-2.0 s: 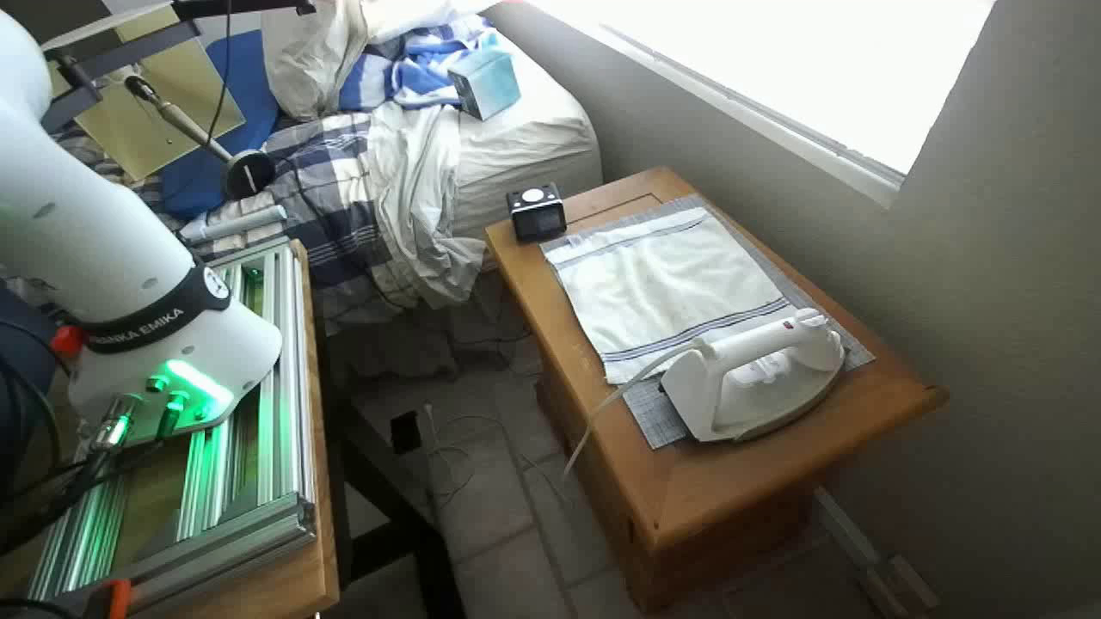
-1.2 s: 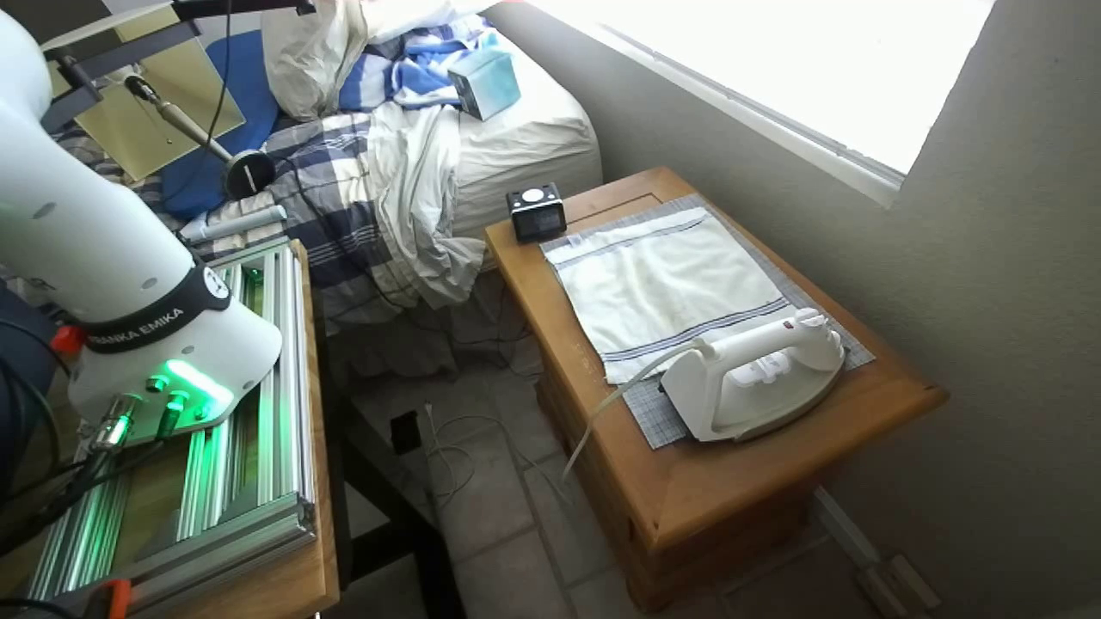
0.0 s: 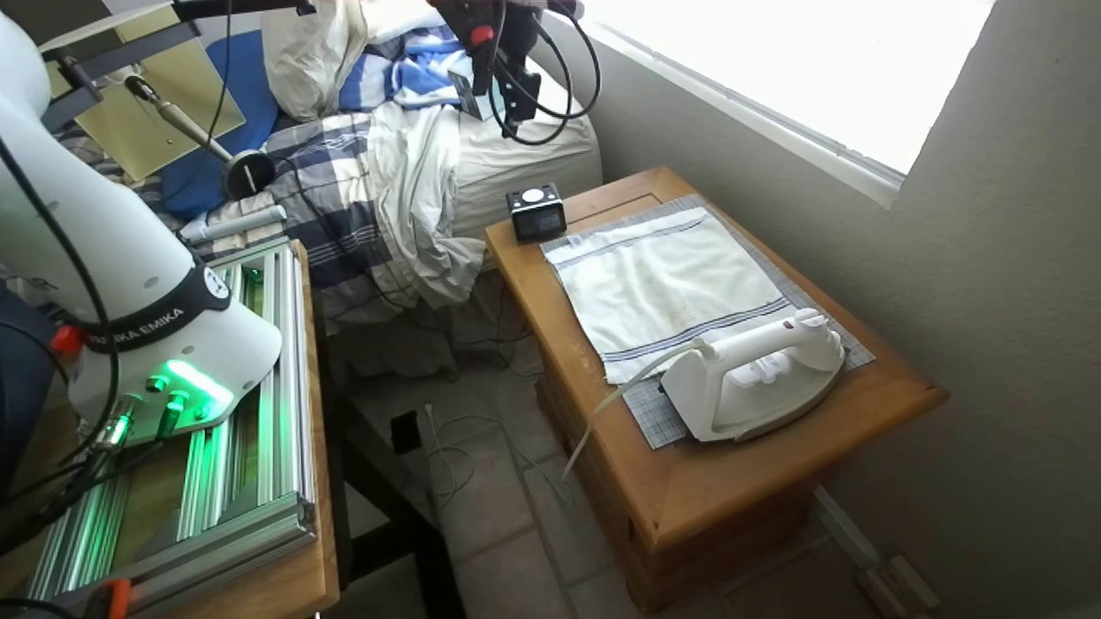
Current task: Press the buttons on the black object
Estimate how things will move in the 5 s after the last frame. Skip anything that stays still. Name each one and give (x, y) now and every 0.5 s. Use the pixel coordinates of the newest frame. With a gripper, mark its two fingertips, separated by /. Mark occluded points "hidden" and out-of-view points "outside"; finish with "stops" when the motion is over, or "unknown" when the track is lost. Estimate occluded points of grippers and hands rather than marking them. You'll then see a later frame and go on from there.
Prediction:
gripper: (508, 136)/(481, 98) (512, 159)/(486, 123) (511, 162)/(484, 127) (509, 179)/(490, 154) (513, 183)/(509, 178) (525, 194)/(525, 193) (519, 195)/(519, 195) stops

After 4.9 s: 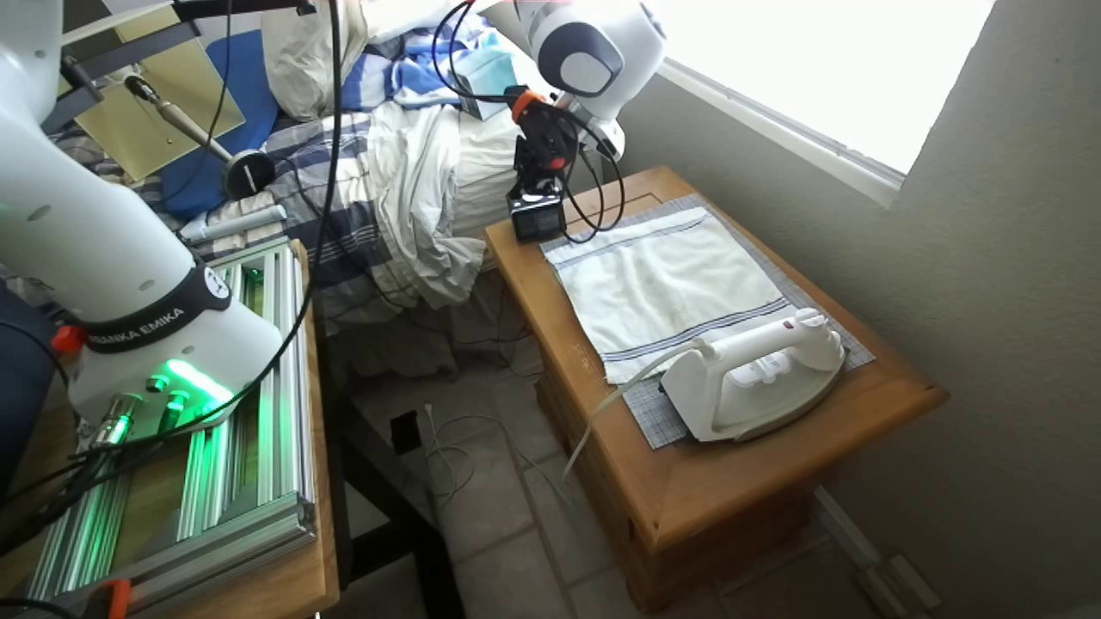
gripper: (513, 200)/(513, 199) (515, 202)/(515, 202) (514, 202)/(514, 202) (511, 200)/(511, 200) (512, 203)/(512, 203) (513, 203)/(513, 203) (511, 204)/(511, 204) (511, 204)/(511, 204) (504, 192)/(504, 192) (511, 172)/(511, 171) (541, 171)/(541, 170)

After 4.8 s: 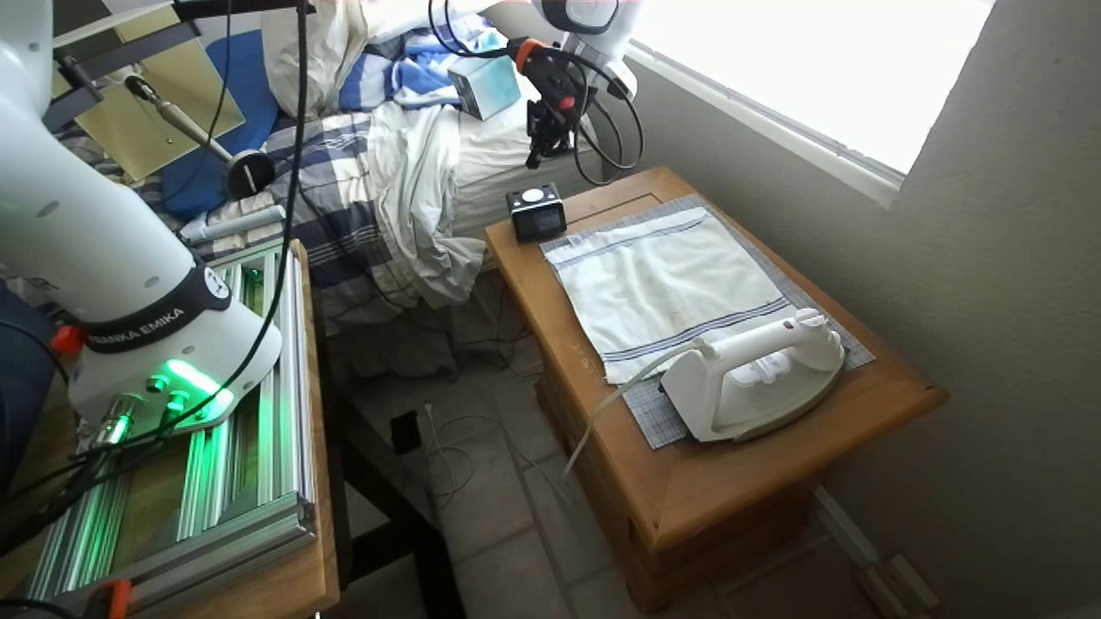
gripper: (531, 168)/(530, 168) (541, 172)/(541, 172) (548, 181)/(548, 181) (557, 195)/(556, 195) (550, 192)/(549, 192) stops

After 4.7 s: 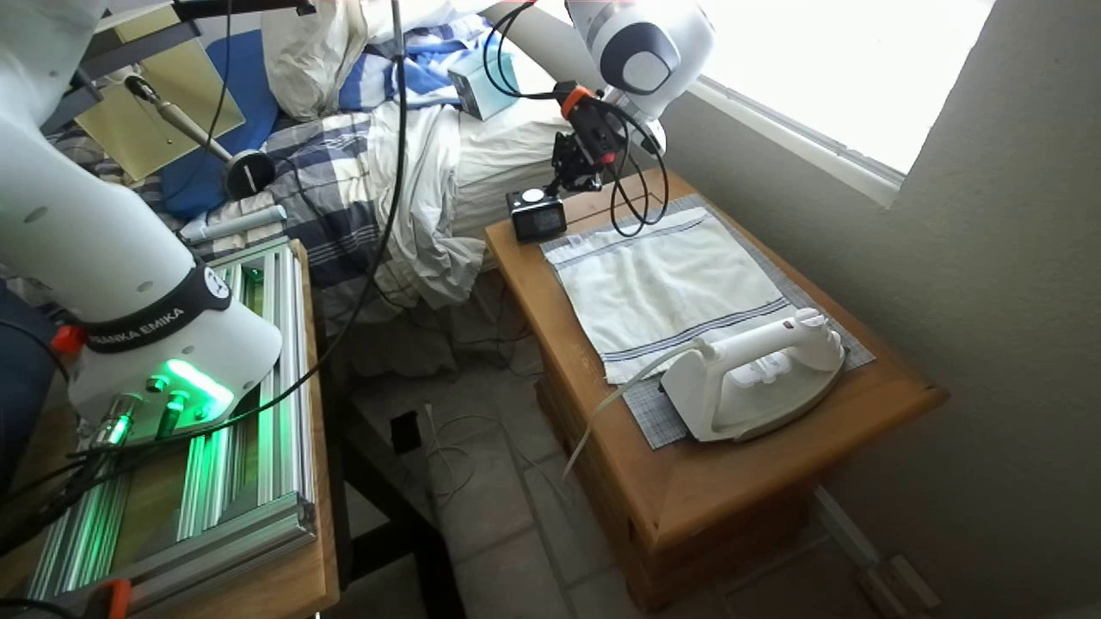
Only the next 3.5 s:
gripper: (549, 197)/(549, 196) (546, 197)/(545, 197) (546, 197)/(546, 196) (546, 197)/(546, 197) (546, 197)/(545, 197) (540, 172)/(540, 172) (552, 136)/(552, 136) (555, 97)/(545, 86)

